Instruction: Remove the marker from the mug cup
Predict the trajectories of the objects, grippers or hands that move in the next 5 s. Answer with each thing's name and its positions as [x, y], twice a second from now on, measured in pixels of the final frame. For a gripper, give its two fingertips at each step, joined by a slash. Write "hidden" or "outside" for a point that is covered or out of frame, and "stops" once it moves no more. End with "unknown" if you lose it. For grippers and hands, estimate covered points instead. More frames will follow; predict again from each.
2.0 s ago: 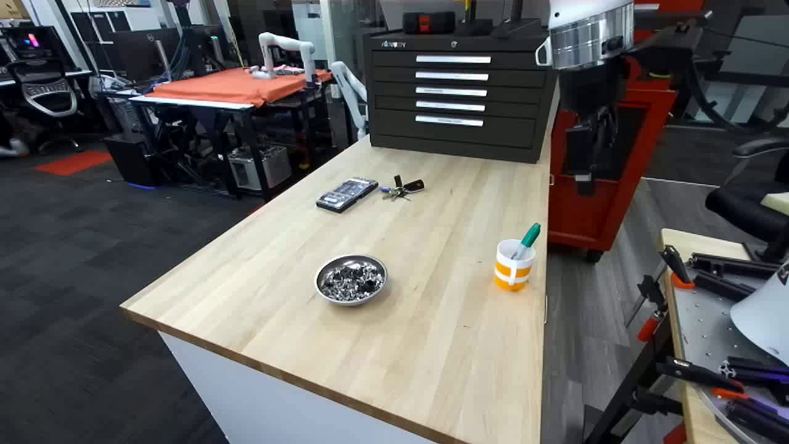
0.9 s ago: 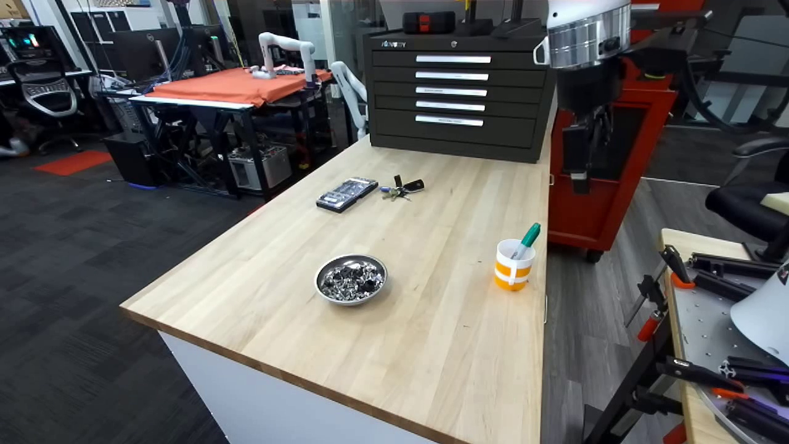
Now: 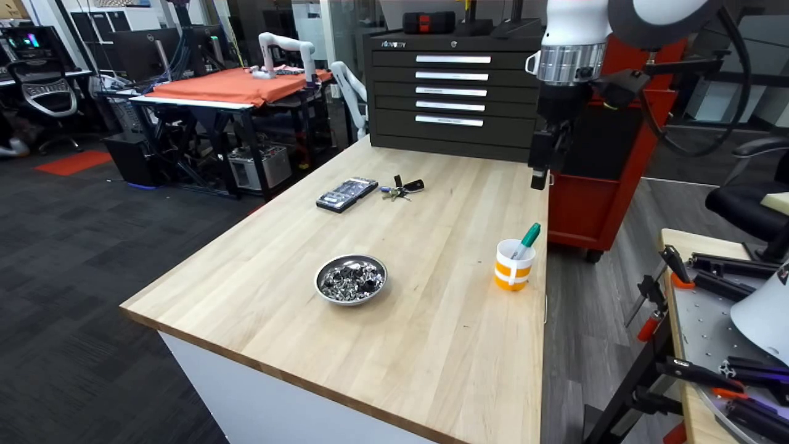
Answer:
black robot gripper: [536, 189]/[540, 170] [539, 195]/[542, 177] [539, 197]/[542, 179] [530, 212]/[535, 193] [525, 224]/[530, 204] [527, 232]/[531, 212] [531, 238]/[533, 219] stops

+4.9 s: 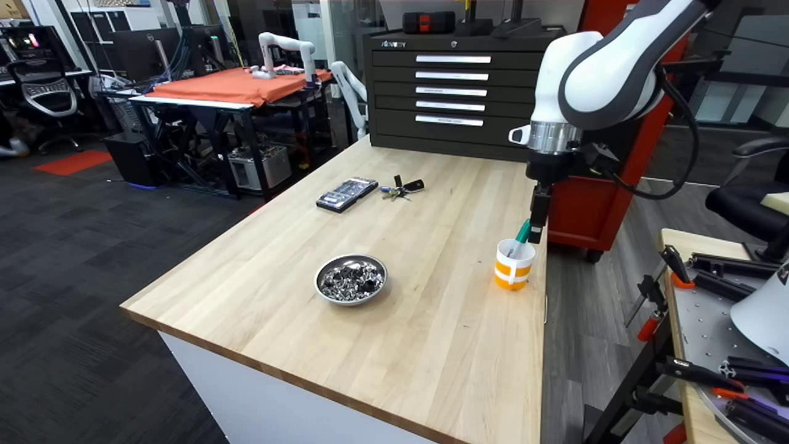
green-capped marker: [515, 245] [515, 245] [514, 245] [515, 244] [517, 234] [518, 217] [519, 200] [508, 183] [493, 191] [481, 218] [473, 245]
black robot gripper: [533, 243]/[534, 222] [528, 243]/[529, 222] [523, 240]/[525, 225] [523, 239]/[525, 230] [524, 228]/[525, 223] [525, 210]/[526, 205] [525, 192]/[526, 187] [515, 177]/[517, 173] [499, 187]/[500, 183] [489, 213]/[491, 207] [489, 218]/[493, 202]

